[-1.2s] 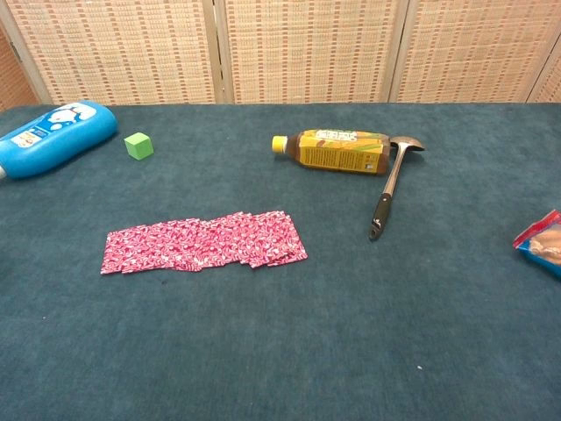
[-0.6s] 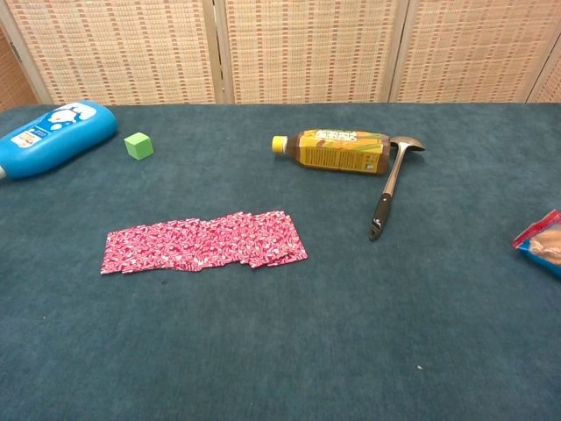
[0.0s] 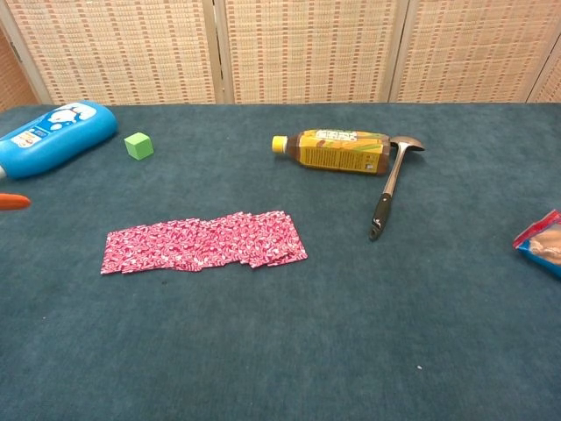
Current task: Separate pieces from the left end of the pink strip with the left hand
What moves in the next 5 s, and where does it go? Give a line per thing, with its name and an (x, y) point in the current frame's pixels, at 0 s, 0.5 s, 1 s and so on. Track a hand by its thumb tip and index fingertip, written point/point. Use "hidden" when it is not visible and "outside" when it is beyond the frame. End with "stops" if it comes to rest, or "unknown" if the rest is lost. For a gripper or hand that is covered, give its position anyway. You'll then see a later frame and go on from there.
pink patterned card: (124, 249) (124, 249) (124, 249) (122, 247) (82, 243) (44, 239) stops
pink patterned card: (143, 247) (143, 247) (143, 247) (143, 247) (143, 247) (143, 247) (143, 247) (143, 247) (134, 245) (104, 240) (77, 236)
left robot hand: (0, 244)/(29, 203) (29, 260)/(89, 230) (71, 269)/(125, 246) (70, 279)/(125, 251) (33, 273)/(85, 246) (7, 264)/(57, 238) (44, 257)/(100, 230) (101, 272)/(155, 247) (90, 270)/(143, 247) (60, 266)/(110, 243) (39, 256)/(91, 233)

